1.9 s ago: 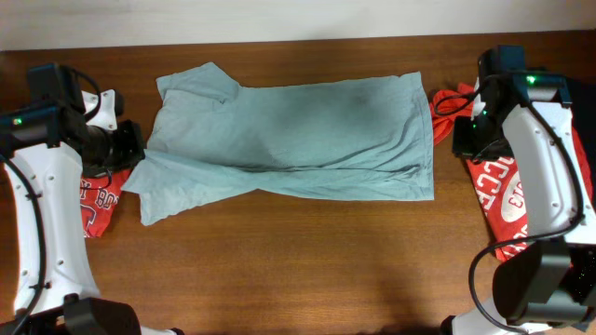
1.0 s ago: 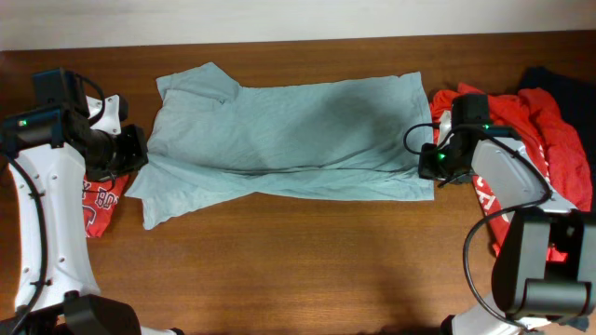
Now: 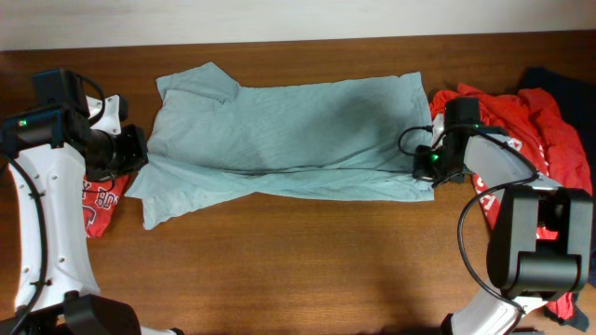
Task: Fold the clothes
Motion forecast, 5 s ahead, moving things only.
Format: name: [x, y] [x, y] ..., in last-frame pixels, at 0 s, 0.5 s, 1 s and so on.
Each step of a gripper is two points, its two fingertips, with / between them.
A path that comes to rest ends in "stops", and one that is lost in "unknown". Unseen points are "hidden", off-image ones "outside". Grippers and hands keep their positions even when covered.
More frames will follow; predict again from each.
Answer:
light teal t-shirt: [279, 142] [281, 140] [283, 138] [285, 141] [287, 140] [287, 140] [287, 140] [287, 140] [288, 145] [288, 159] [287, 172]
robot's left gripper: [147, 159]/[147, 159] [146, 159]/[146, 159] [140, 149]/[140, 149] [148, 146]/[148, 146] [168, 139]/[168, 139] [163, 133]/[172, 130] [164, 152]/[172, 149] [176, 179]/[184, 177] [176, 185]/[186, 182] [171, 207]/[175, 206] [171, 220]/[174, 219]
robot's right gripper: [421, 175]/[422, 175] [461, 156]/[462, 156] [463, 144]/[463, 144] [451, 141]/[451, 141] [445, 131]/[445, 131] [435, 127]/[448, 129] [434, 143]/[448, 145] [422, 151]/[437, 154] [417, 167]/[435, 170] [423, 205]/[441, 207] [425, 204]/[442, 207]

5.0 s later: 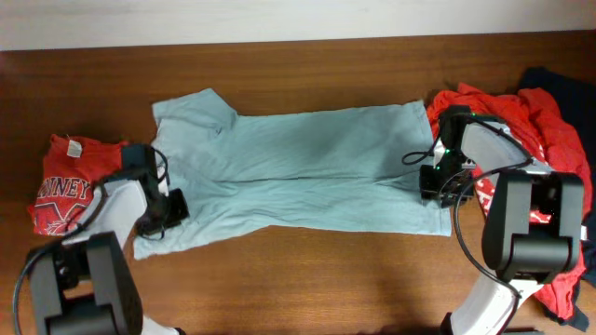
robot's left gripper: [171, 220]/[174, 219] [134, 167]/[168, 157] [130, 128]/[161, 119] [150, 128]/[174, 122] [161, 130]/[174, 126] [171, 134]/[171, 134] [172, 138]/[172, 138] stops
robot's right gripper: [425, 204]/[442, 207] [445, 148]/[469, 152] [444, 152]/[470, 156] [444, 156]/[470, 160] [444, 156]/[470, 160] [447, 131]/[467, 134] [411, 110]/[435, 111] [405, 101]/[428, 101] [398, 103]/[418, 102] [400, 106]/[417, 106] [409, 108]/[409, 108]

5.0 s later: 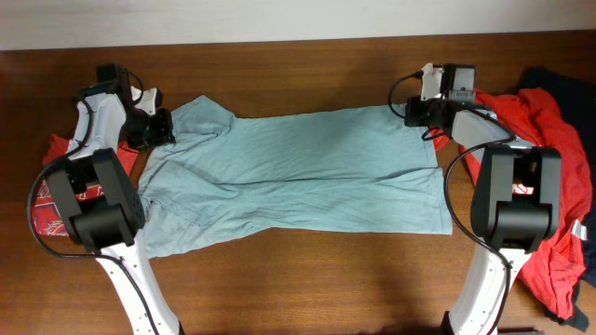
light teal t-shirt: [288, 175] [289, 176] [289, 189] [289, 199] [290, 204] [290, 205] [291, 206] stops
robot's left gripper: [172, 139]/[172, 139] [162, 149]/[162, 149] [156, 154]/[156, 154] [156, 173]/[156, 173] [157, 185]/[157, 185] [164, 206]/[164, 206] [169, 222]/[169, 222] [162, 239]/[162, 239] [155, 236]/[166, 232] [154, 234]/[167, 228] [154, 219]/[168, 214]
robot's right gripper: [409, 108]/[409, 108] [424, 106]/[424, 106] [440, 137]/[440, 137] [455, 155]/[456, 155] [458, 169]/[458, 169] [457, 172]/[459, 172] [457, 175]/[460, 175] [458, 181]/[460, 181] [454, 183]/[467, 183] [440, 185]/[473, 187] [442, 182]/[475, 189]

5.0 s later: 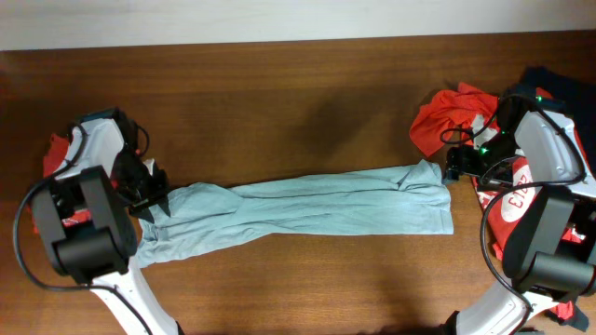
light teal t-shirt: [292, 210] [292, 210] [292, 210] [292, 210] [315, 203] [303, 204] [277, 207] stops
robot's left gripper: [154, 221]/[168, 215] [134, 192]/[151, 185] [125, 184]/[149, 174] stops
robot's right gripper: [442, 182]/[476, 189] [438, 181]/[474, 188] [424, 188]/[455, 196] [427, 194]/[429, 194] [450, 178]/[450, 178] [397, 173]/[398, 173] [326, 180]/[326, 179] [303, 192]/[314, 188] [358, 180]/[371, 177] [352, 200]/[365, 198] [318, 213]/[327, 209]

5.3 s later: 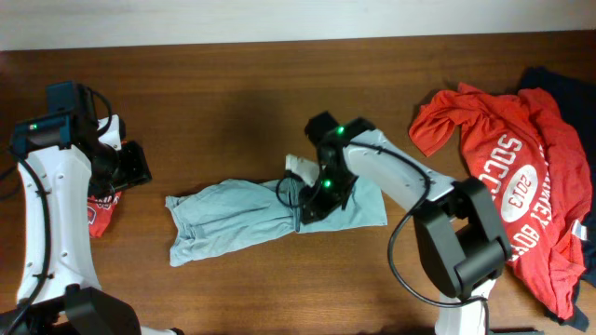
light teal t-shirt: [275, 207] [275, 207] [275, 207] [279, 207] [264, 204] [243, 201] [223, 197] [237, 201] [240, 204] [244, 207] [249, 210]
robot's left gripper: [125, 185]/[150, 175] [141, 207]/[175, 194] [165, 228]/[194, 216] [194, 223]/[202, 219] [162, 211]/[163, 210] [111, 177]/[112, 176] [188, 153]/[189, 153] [227, 168]/[228, 168] [244, 171]/[245, 171] [258, 180]/[264, 181] [252, 189]/[266, 192]
robot's right gripper: [304, 222]/[311, 216] [380, 163]/[409, 157] [415, 161]/[445, 161] stops

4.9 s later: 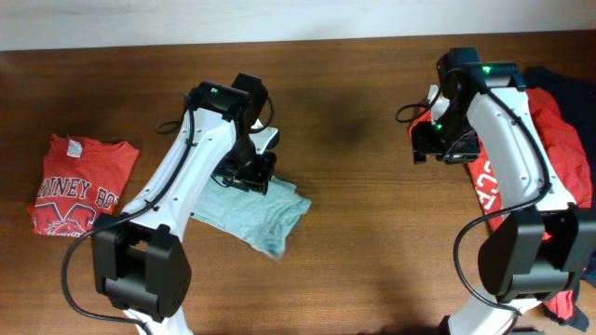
light teal t-shirt: [249, 210] [249, 210] [245, 208] [238, 207] [236, 207] [236, 207] [236, 207] [238, 215] [258, 209] [275, 201] [275, 201]
robot's left gripper: [252, 189]/[266, 192] [249, 174]/[259, 176] [219, 189]/[227, 189] [207, 201]/[211, 201] [192, 172]/[207, 170] [175, 167]/[190, 164] [185, 178]/[199, 175] [186, 208]/[200, 204] [188, 235]/[191, 235] [192, 211]/[192, 211] [226, 158]/[244, 160]
robot's right gripper: [416, 162]/[446, 162] [408, 162]/[437, 162] [401, 163]/[428, 162] [401, 163]/[428, 163] [401, 164]/[428, 163] [340, 191]/[355, 185] [272, 243]/[284, 234] [273, 246]/[286, 238] [294, 193]/[311, 185] [317, 163]/[339, 155] [345, 145]/[373, 135]

